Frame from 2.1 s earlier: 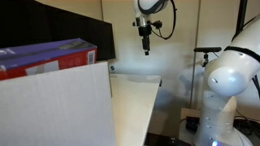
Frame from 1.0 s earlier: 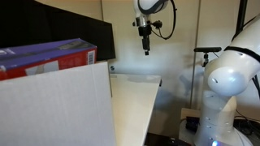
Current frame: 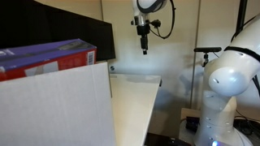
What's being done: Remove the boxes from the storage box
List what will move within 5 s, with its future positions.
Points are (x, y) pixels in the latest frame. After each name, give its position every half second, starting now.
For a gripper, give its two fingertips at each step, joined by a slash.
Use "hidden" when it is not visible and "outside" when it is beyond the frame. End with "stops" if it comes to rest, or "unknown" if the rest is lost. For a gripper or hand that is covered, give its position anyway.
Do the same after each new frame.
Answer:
gripper: (147, 50)/(145, 54) (115, 44)/(114, 51) (83, 39)/(83, 47) (76, 23)/(78, 29) (63, 9)/(73, 13) (13, 29)/(25, 37) outside outside outside outside outside/(12, 71)

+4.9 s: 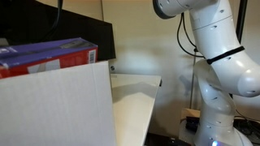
small white glasses box: hidden hidden hidden hidden hidden hidden (22, 49) (29, 37) (37, 24) (65, 22) (104, 33)
gripper: outside/(7, 72) outside/(11, 78) (1, 92)/(23, 95) (3, 91)/(16, 94) outside/(12, 90) outside outside outside (13, 13)/(18, 15) (68, 20)/(73, 21) (106, 31)/(108, 33)

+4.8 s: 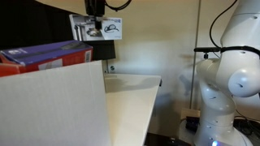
small white glasses box: (96, 28) (115, 41) (126, 49) (128, 56) (129, 64) (131, 71) (135, 75) (134, 79) (133, 82) stops
gripper: (94, 27)/(98, 29) (116, 38)/(117, 41) (126, 48)/(126, 51) (129, 54)/(128, 57) (128, 62)/(126, 65) (132, 69)/(130, 72) (135, 72)/(134, 75) (133, 77)/(132, 80) (131, 76)/(128, 81) (126, 72)/(124, 78) (125, 67)/(123, 73)

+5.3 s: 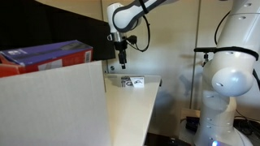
gripper: (126, 63)/(124, 69) (122, 54)/(122, 58) (111, 45)/(112, 49) (94, 37)/(96, 41) (80, 30)/(84, 33) (68, 15)/(76, 17) (68, 17)/(78, 19) (81, 14)/(101, 12) (99, 9)/(137, 6) (86, 20)/(131, 25) (46, 19)/(96, 36)

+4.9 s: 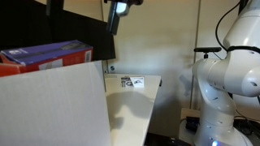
red and purple box: (50, 71) (47, 71) (28, 75) (23, 77) (22, 77) (22, 76) (22, 75) (22, 75) (23, 75) (25, 76) (26, 75)
gripper: (58, 18)/(108, 32) (23, 39)/(67, 57) (7, 67)/(43, 79) outside/(20, 76) outside/(15, 76) outside/(18, 75) outside/(17, 76) outside/(2, 67) outside (4, 69)/(16, 70) outside/(31, 64)

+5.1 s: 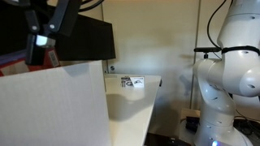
red and purple box: (26, 75) (26, 75) (24, 74) (18, 74) (15, 74) (13, 73) (14, 66) (18, 36) (31, 12) (66, 17) (95, 38)
gripper: outside/(32, 62) outside/(38, 52) outside/(43, 78) outside/(35, 86) (4, 82)/(28, 86) outside/(25, 87) outside/(8, 66) outside/(9, 28) (28, 3)/(36, 5) (72, 16)/(74, 17) (102, 34)/(101, 36)

